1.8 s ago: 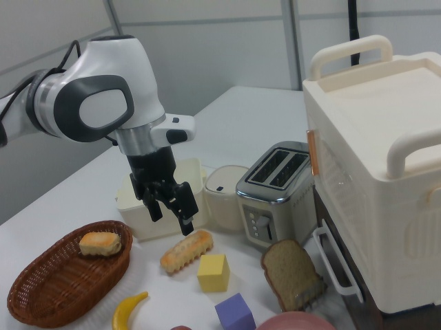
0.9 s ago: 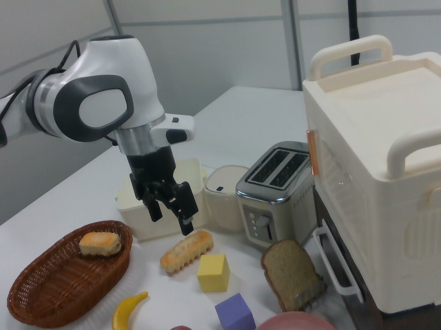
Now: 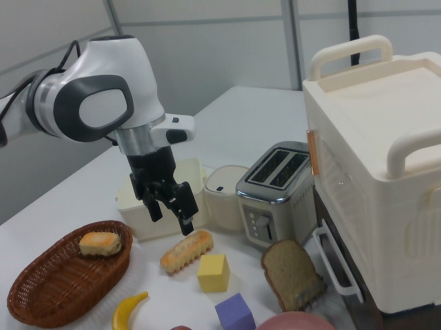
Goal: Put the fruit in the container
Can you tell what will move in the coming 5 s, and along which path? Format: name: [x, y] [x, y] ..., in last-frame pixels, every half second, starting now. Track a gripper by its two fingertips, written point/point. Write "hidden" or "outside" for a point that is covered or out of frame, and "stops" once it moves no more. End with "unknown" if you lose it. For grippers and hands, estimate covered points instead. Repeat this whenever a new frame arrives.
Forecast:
gripper: [188, 232]/[160, 220] [188, 234]/[160, 221] [177, 258]/[152, 242] [175, 281]/[150, 262] [174, 313]/[151, 286] outside/[164, 307] outside/[166, 318] outside/[170, 323] outside/[167, 324] outside/[171, 325] outside

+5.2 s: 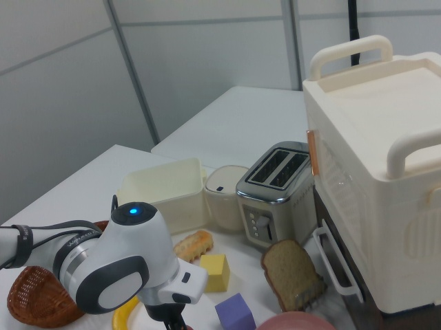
red apple: [183, 329] [185, 308] [186, 273] [181, 227] [173, 199] [172, 186] [171, 176] [170, 184] [172, 194] [176, 202] [180, 197]
gripper: outside outside/[179, 320] [194, 274]/[179, 254] [183, 223]/[166, 209] [177, 199]/[162, 190] [184, 185]/[170, 175] [176, 177]/[163, 168] [175, 186]/[162, 178] stops

